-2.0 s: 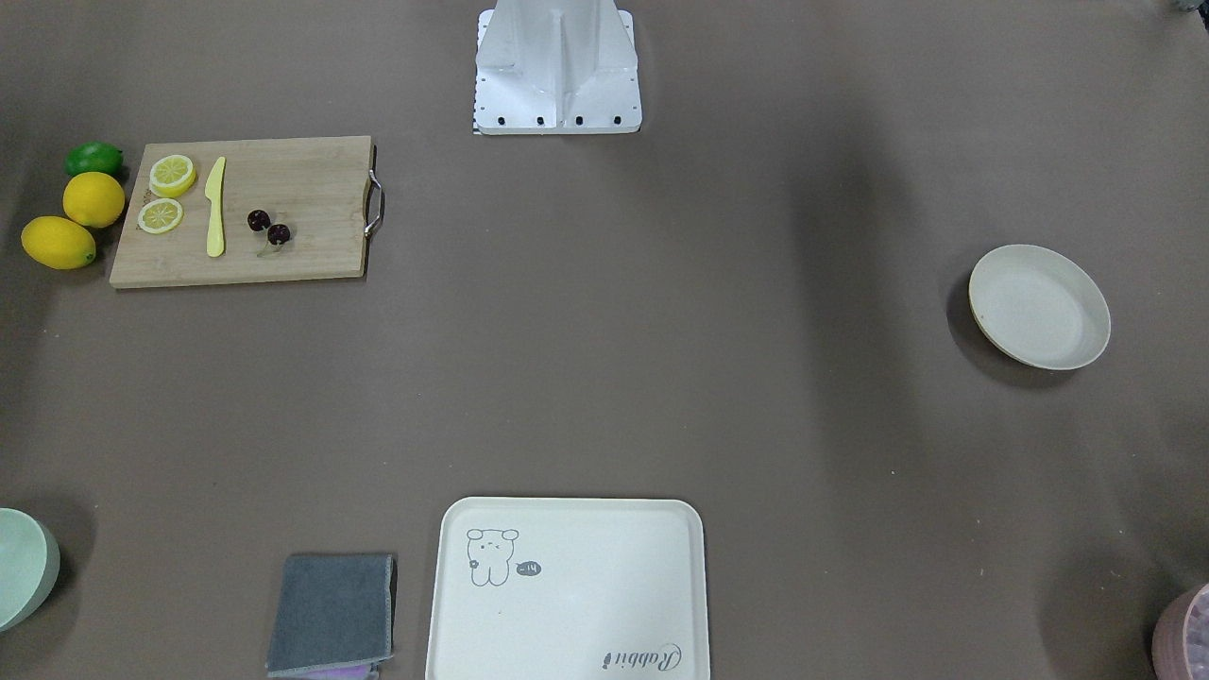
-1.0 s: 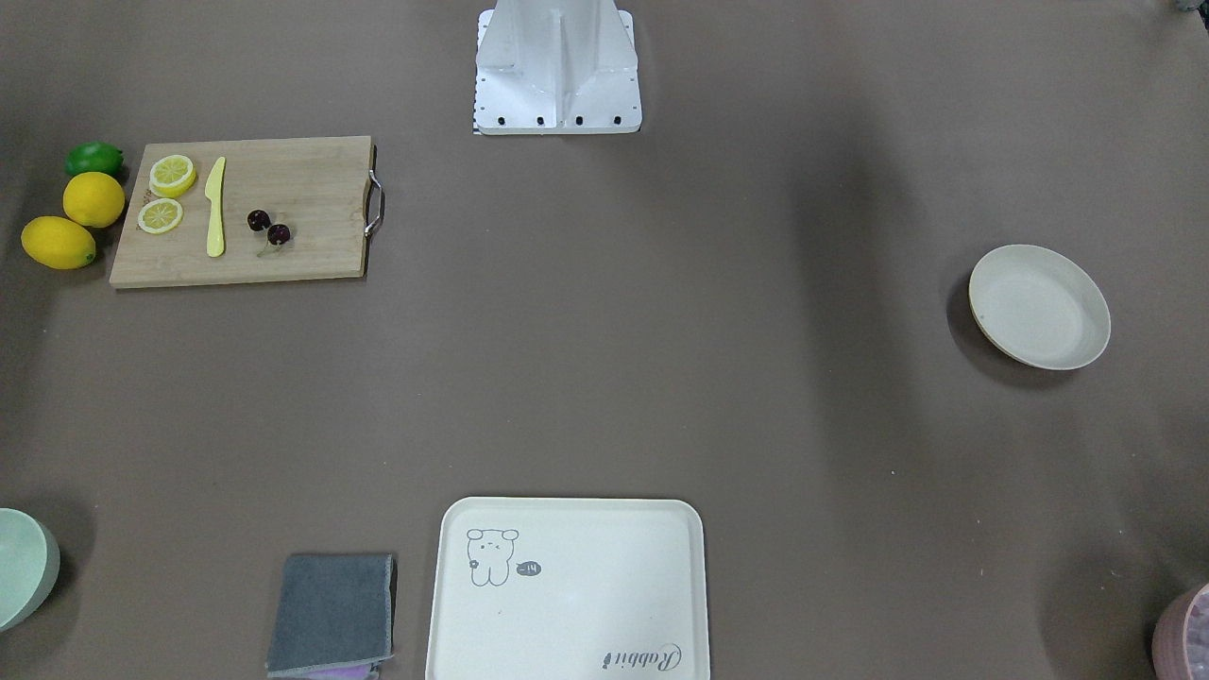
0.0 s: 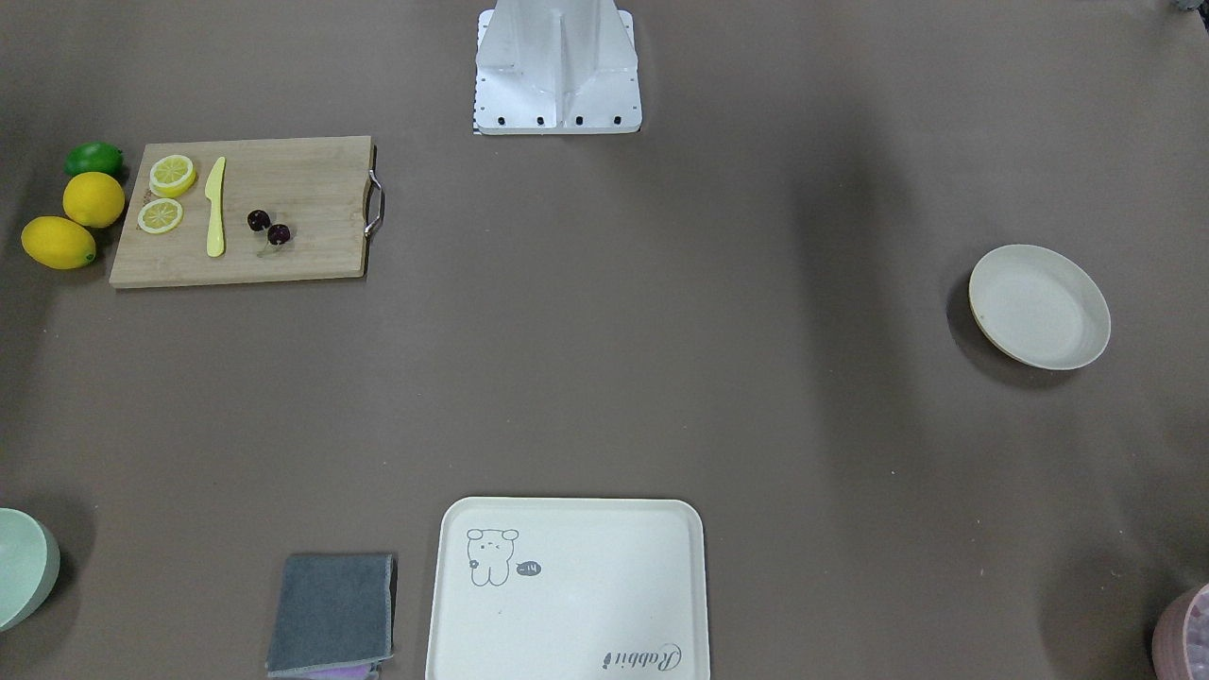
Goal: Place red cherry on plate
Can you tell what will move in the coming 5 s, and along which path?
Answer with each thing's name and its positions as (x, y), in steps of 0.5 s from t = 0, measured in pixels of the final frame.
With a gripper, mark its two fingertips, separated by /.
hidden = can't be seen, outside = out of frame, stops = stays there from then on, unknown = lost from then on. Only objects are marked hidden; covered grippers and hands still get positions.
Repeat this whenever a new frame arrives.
robot's left gripper: outside outside outside outside outside outside outside outside outside outside outside/(1165, 309)

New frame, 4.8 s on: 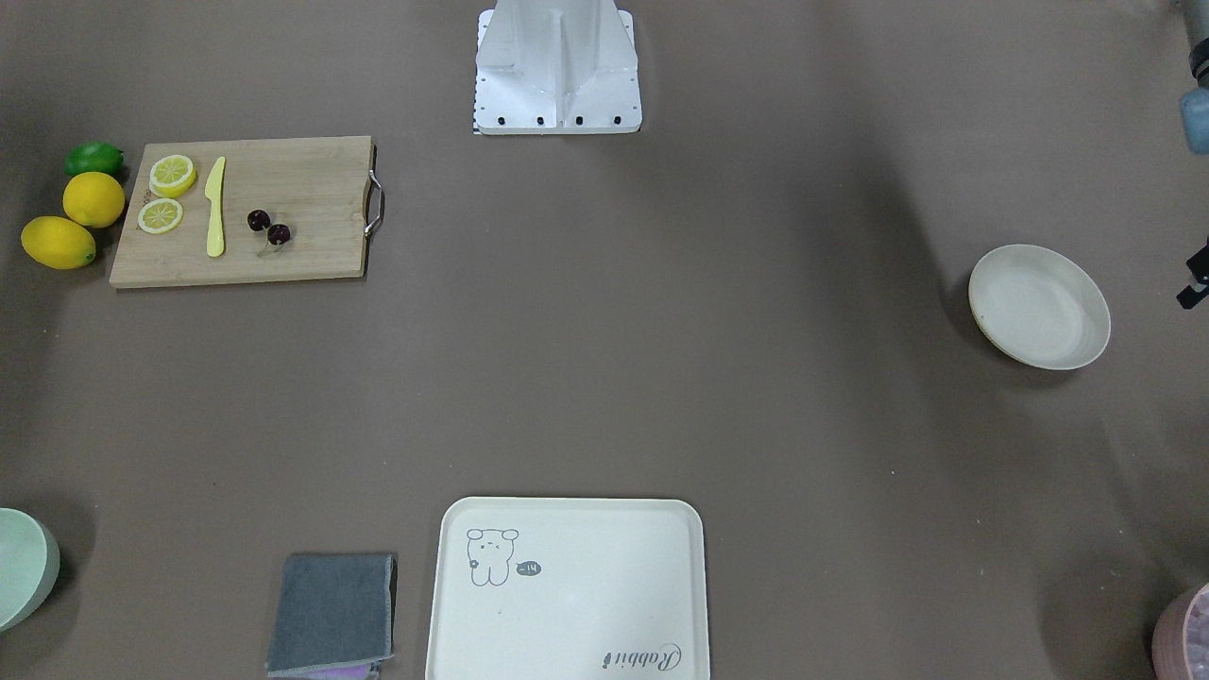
round cream plate: (1039, 306) (1039, 306) (1039, 306) (1039, 306) (1039, 305) (1020, 286) (1015, 277) (934, 286) (759, 308) (651, 313) (614, 301)
robot's left gripper: outside/(1185, 304) (1183, 323)/(1120, 309) (1139, 317)/(1080, 302) (1126, 314)/(1071, 300) (1105, 312)/(1073, 304) (1077, 297)/(1073, 296) (1086, 286)/(1084, 285) (1038, 288)/(1036, 287) (841, 309)/(839, 309) (674, 299)/(672, 299) (630, 275)/(627, 275)

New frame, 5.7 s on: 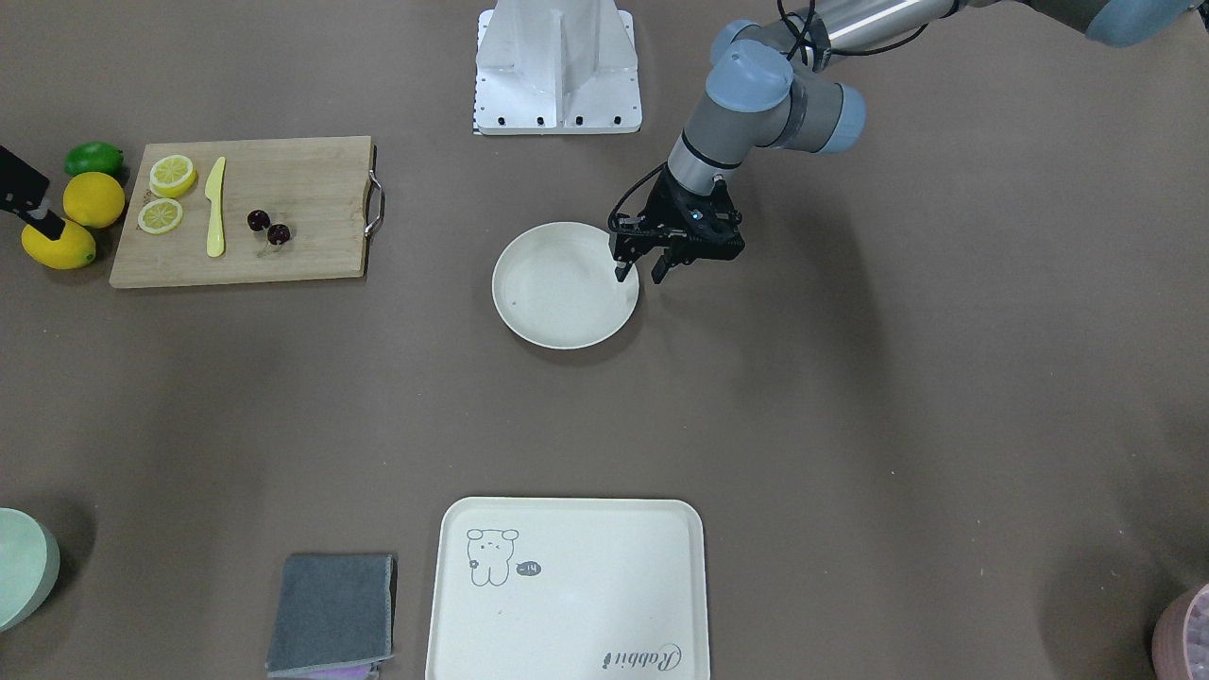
pair of dark red cherries: (268, 229) (268, 229) (268, 229) (268, 229) (268, 229) (268, 229) (268, 229) (280, 236) (332, 251) (439, 268) (495, 275)
robot's left gripper: (647, 281)/(625, 279) (705, 297)/(644, 292) (752, 322)/(686, 312) (777, 338)/(708, 328) (778, 338)/(709, 328) (777, 341)/(710, 332) (776, 341)/(708, 332) (774, 340)/(706, 332) (793, 355)/(724, 343) (847, 380)/(776, 371) (897, 392)/(825, 386)
robot's right gripper: (55, 232)/outside (174, 225)/(93, 244) (245, 215)/(173, 242) (287, 196)/(223, 226) (273, 201)/(214, 233) (278, 207)/(222, 237) (275, 217)/(242, 235) (270, 227)/(253, 236) (317, 244)/(299, 253) (430, 256)/(411, 264) (524, 269)/(506, 276)

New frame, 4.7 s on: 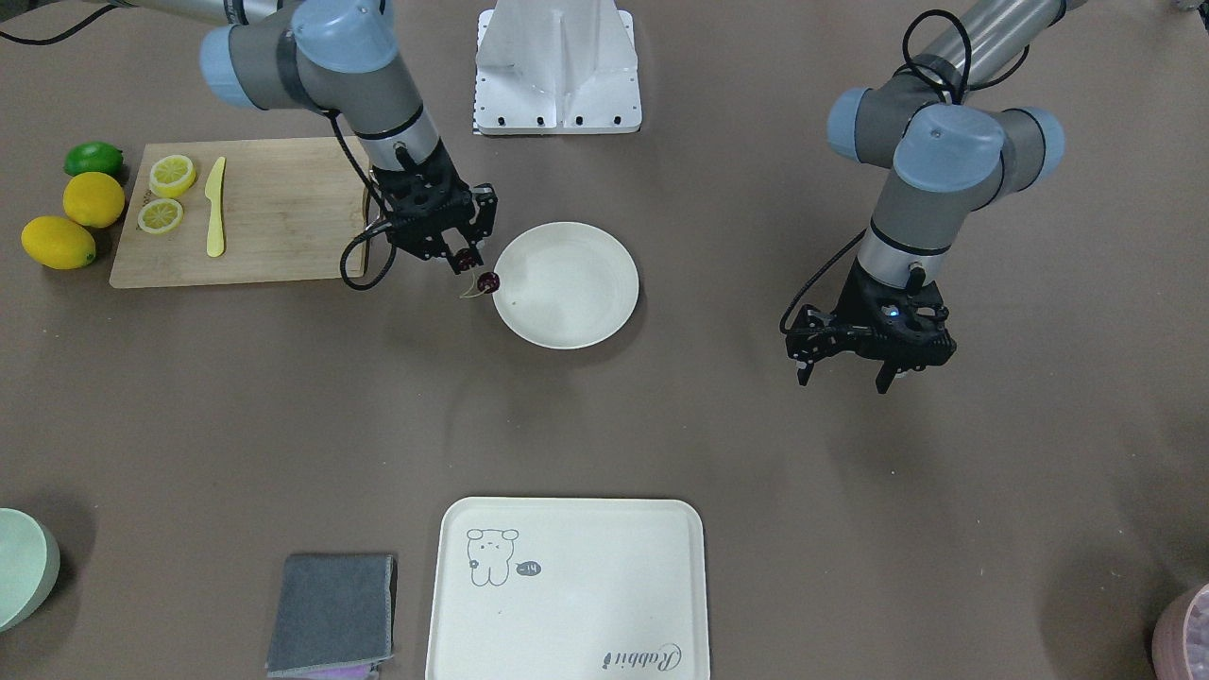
pair of dark red cherries: (478, 274) (506, 276) (534, 279) (561, 281) stops
robot's left gripper: (873, 388)/(801, 380) (903, 392)/(831, 386) (907, 393)/(836, 387) (908, 394)/(837, 387) (910, 389)/(839, 383) (982, 389)/(909, 380) (1143, 370)/(1064, 355) outside outside outside outside
robot's right gripper: (474, 262)/(455, 270) (536, 268)/(518, 274) (552, 263)/(535, 269) (569, 262)/(543, 272) (577, 255)/(514, 274) (416, 293)/(343, 311) (186, 323)/(103, 337) outside outside outside outside

